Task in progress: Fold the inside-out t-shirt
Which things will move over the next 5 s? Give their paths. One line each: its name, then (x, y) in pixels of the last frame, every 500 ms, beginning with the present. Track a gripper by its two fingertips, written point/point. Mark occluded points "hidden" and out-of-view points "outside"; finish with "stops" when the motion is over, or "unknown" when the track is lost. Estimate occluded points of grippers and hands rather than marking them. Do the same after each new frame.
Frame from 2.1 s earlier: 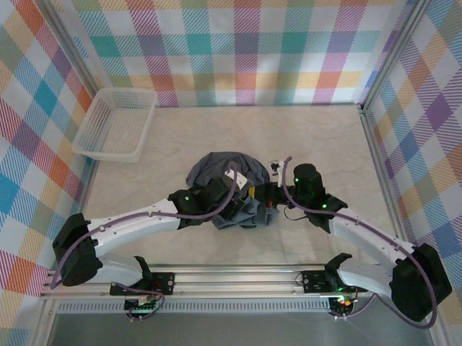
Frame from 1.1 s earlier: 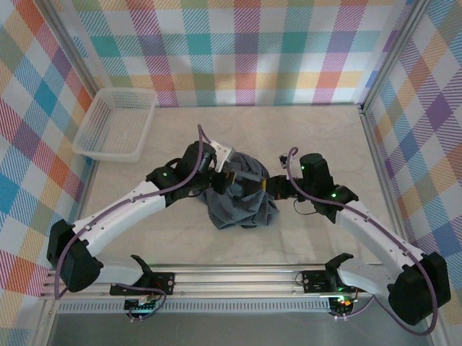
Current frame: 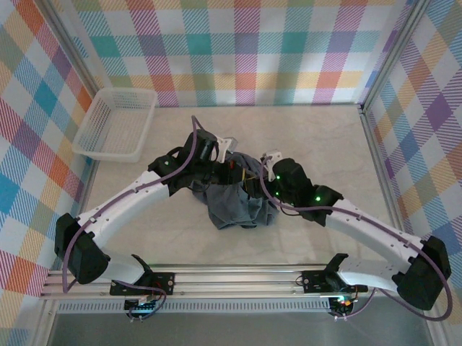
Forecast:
blue-grey t-shirt: (234, 189) (234, 189) (234, 189) (234, 189) (232, 189) (220, 196) (220, 200) (219, 186) (214, 178) (210, 196) (213, 210)
robot's left gripper: (243, 175)/(243, 175) (240, 175)/(240, 175) (239, 174)/(239, 174) (236, 173)/(237, 173) (203, 165)/(204, 165) (127, 191)/(146, 184) (211, 175)/(230, 173) (233, 173)/(234, 173) (158, 127)/(159, 127) (177, 167)/(178, 167) (192, 192)/(205, 190)
robot's right gripper: (249, 180)/(266, 174) (270, 184)/(282, 182) (242, 191)/(260, 184) (254, 185)/(270, 182) (247, 203)/(248, 203) (237, 184)/(251, 183) (249, 172)/(258, 172) (257, 161)/(257, 161) (287, 140)/(287, 140) (280, 182)/(282, 182) (219, 187)/(230, 178)

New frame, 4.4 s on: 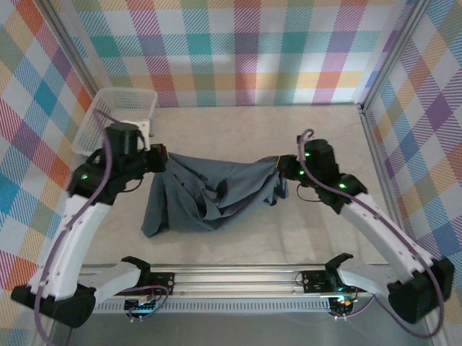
blue-grey t-shirt: (209, 191) (213, 210) stops
robot's left gripper: (164, 151)/(165, 151) (174, 189)/(186, 187) (206, 204)/(222, 202) (206, 209)/(214, 208) (203, 199)/(207, 198) (202, 205)/(206, 203) (202, 206)/(207, 205) (207, 197)/(212, 196) (216, 203)/(223, 205) (217, 202)/(218, 202) (202, 190)/(203, 190)
robot's right gripper: (280, 161)/(280, 161) (236, 182)/(249, 176) (228, 193)/(228, 193) (245, 186)/(253, 183) (221, 205)/(228, 200) (226, 200)/(228, 199) (226, 197)/(226, 197) (230, 186)/(233, 186) (241, 185)/(249, 184) (237, 186)/(249, 184) (225, 187)/(236, 173)

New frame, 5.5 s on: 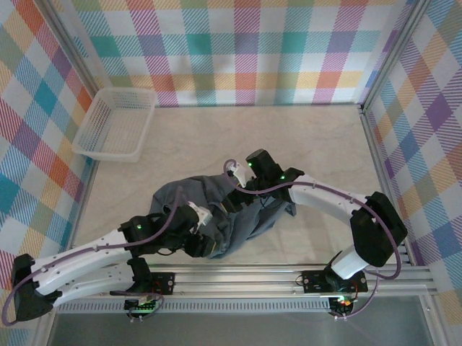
robot's left gripper: (199, 237)/(211, 244) (198, 218)/(215, 214) (204, 226)/(218, 222) (199, 215)/(209, 212) (217, 205)/(225, 206) (225, 206)/(230, 208) (230, 195)/(230, 195) (232, 199)/(233, 199) (231, 193)/(232, 193) (207, 184)/(214, 183) (215, 196)/(220, 195)
robot's right gripper: (223, 205)/(234, 193) (219, 213)/(232, 208) (225, 210)/(225, 210) (238, 193)/(238, 193) (235, 192)/(235, 192) (234, 191)/(234, 191) (235, 180)/(240, 181) (238, 207)/(242, 204) (229, 203)/(231, 201) (231, 197)/(231, 197) (235, 195)/(235, 195)

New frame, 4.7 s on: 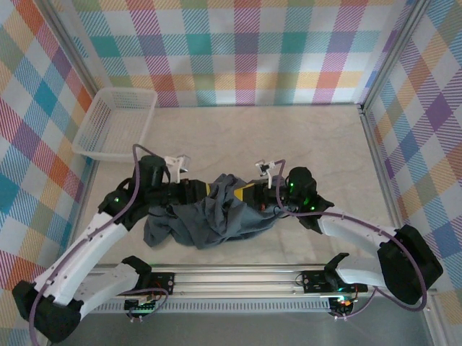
robot's left gripper: (204, 190)/(210, 189) (220, 192)/(225, 191) (222, 188)/(222, 188) (226, 184)/(226, 184) (231, 191)/(232, 190) (232, 191)/(232, 191) (232, 191)/(232, 191) (231, 191)/(232, 191) (232, 191)/(232, 191) (228, 187)/(228, 187) (227, 190)/(231, 191)
robot's right gripper: (235, 192)/(235, 192) (234, 195)/(235, 195) (236, 194)/(236, 194) (249, 201)/(251, 200) (245, 200)/(260, 193) (236, 207)/(254, 195) (237, 196)/(256, 184) (237, 199)/(254, 190) (264, 201)/(268, 199) (279, 194)/(279, 194) (260, 193)/(260, 193)

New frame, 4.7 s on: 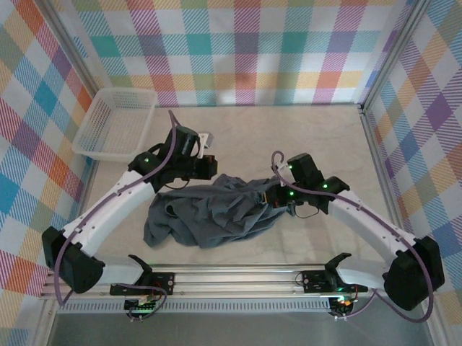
robot's left gripper: (215, 167)/(216, 167) (239, 208)/(248, 212) (237, 193)/(248, 194) (241, 190)/(252, 191) (236, 191)/(246, 191) (218, 184)/(218, 184) (231, 197)/(239, 198) (230, 194)/(237, 195) (235, 193)/(243, 194) (232, 197)/(237, 198) (232, 168)/(232, 168)
robot's right gripper: (266, 197)/(266, 197) (260, 190)/(260, 190) (258, 190)/(258, 190) (257, 190)/(257, 190) (257, 190)/(257, 190) (278, 197)/(278, 197) (274, 196)/(274, 196) (273, 196)/(274, 196) (273, 196)/(273, 196) (273, 197)/(273, 197) (283, 191)/(283, 191)

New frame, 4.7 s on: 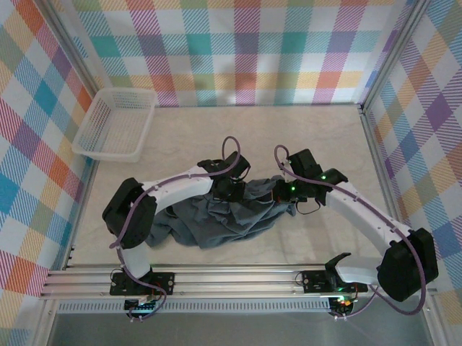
blue-grey t-shirt: (217, 211) (219, 212) (221, 213) (220, 210) (218, 206) (216, 201) (216, 199) (216, 199) (216, 199) (216, 199) (216, 192)
robot's left gripper: (235, 197)/(235, 197) (229, 166)/(229, 166) (249, 189)/(249, 189) (196, 184)/(207, 182) (162, 222)/(169, 216) (162, 180)/(162, 179) (164, 182)/(173, 177) (170, 199)/(180, 194) (171, 198)/(181, 194) (191, 221)/(206, 217) (191, 196)/(191, 196)
robot's right gripper: (274, 196)/(275, 196) (284, 189)/(284, 189) (292, 193)/(294, 194) (292, 199)/(300, 203) (266, 226)/(273, 228) (273, 210)/(276, 210) (258, 232)/(266, 228) (260, 229)/(271, 221) (265, 230)/(268, 228) (254, 219)/(254, 219) (249, 200)/(249, 200)

